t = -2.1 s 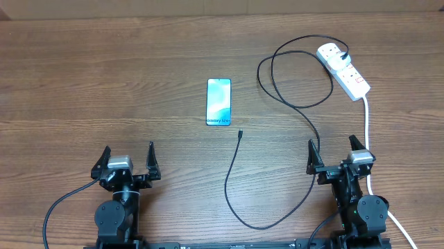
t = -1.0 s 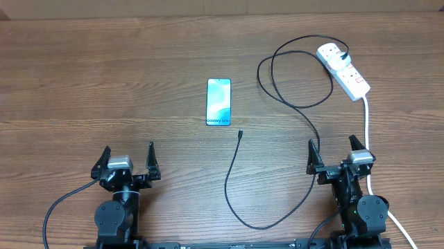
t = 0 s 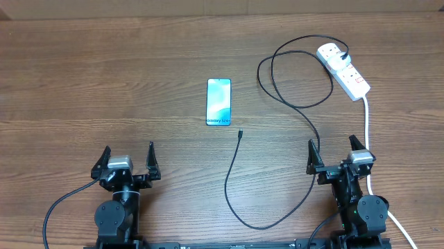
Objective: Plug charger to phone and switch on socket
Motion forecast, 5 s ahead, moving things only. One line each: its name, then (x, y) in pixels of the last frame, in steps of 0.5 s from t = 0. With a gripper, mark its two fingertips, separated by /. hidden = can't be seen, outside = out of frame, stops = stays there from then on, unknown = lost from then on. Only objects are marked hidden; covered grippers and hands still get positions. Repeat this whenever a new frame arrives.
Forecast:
robot's left gripper: (110, 148)/(149, 145) (110, 148)/(149, 145) (110, 148)/(149, 145) (111, 148)/(149, 145) (127, 141)/(156, 140) (109, 132)/(143, 139) (111, 107)/(150, 102) (151, 95)/(190, 94) (172, 91)/(212, 90) (173, 109)/(212, 104) (192, 112)/(230, 108)

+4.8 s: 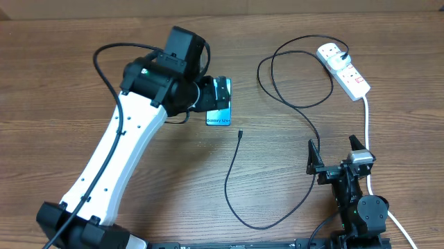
robot's left gripper: (189, 105)/(226, 98) (188, 104)/(226, 101) (202, 88)/(238, 83) (211, 81)/(245, 76) (206, 97)/(237, 94) (201, 98)/(232, 96) (203, 94)/(234, 93) (204, 92)/(234, 92) (201, 92)/(231, 90) (201, 93)/(231, 91) (204, 95)/(234, 94)

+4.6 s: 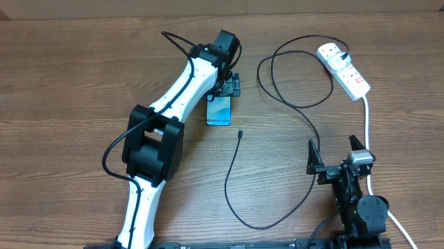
robot's left gripper: (201, 93)/(231, 91) (204, 96)/(234, 95) (203, 100)/(233, 99) (203, 100)/(233, 99) (204, 101)/(234, 100) (203, 101)/(232, 99) (202, 101)/(232, 99) stops

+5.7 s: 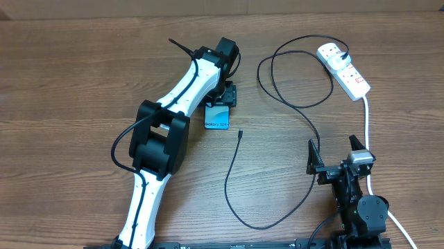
blue-screen smartphone: (217, 105) (217, 107) (217, 109) (221, 109) (225, 109) (228, 89) (224, 81) (219, 73) (217, 71) (215, 79) (210, 91)
robot's left gripper: (206, 105)/(228, 105) (205, 108)/(227, 108) (207, 110)/(229, 108) (208, 112)/(228, 106) (218, 112)/(235, 103) (224, 95)/(232, 78) (217, 82)/(219, 61) (216, 79)/(216, 58) (216, 79)/(216, 59) (212, 86)/(217, 67) (204, 100)/(213, 83)

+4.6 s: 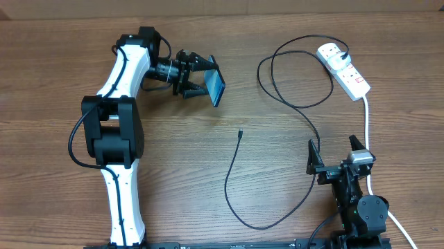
blue-screen smartphone: (214, 81) (209, 94) (210, 94) (211, 93) stops
robot's left gripper: (211, 89)/(216, 71) (204, 101)/(213, 84) (206, 101)/(215, 84) (207, 101)/(215, 83) stops
robot's right gripper: (313, 141)/(350, 137) (313, 141)/(350, 137) (314, 140)/(352, 137) (307, 142)/(344, 131) (296, 161)/(332, 132) (275, 118)/(297, 98) (258, 115)/(276, 111) (236, 102)/(263, 101) (229, 102)/(259, 107) (225, 102)/(255, 109) (225, 103)/(255, 110)

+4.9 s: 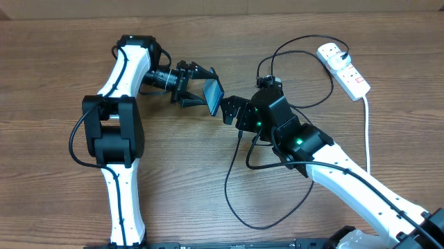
blue-screen smartphone: (213, 91) (214, 93) (215, 94) (220, 97) (225, 100) (230, 103) (232, 104) (234, 105) stops
robot's left gripper: (210, 100)/(216, 81) (210, 100)/(216, 81) (210, 100)/(217, 81) (219, 107)/(228, 88) (226, 108)/(236, 90) (225, 108)/(236, 91) (228, 110)/(239, 93) stops
robot's right gripper: (225, 103)/(255, 110) (224, 101)/(253, 108) (217, 102)/(245, 107) (223, 103)/(247, 106) (230, 107)/(250, 112) (233, 107)/(248, 111) (233, 107)/(247, 110) (235, 106)/(248, 110) (236, 107)/(245, 110) (238, 107)/(243, 109) (239, 110)/(241, 110)

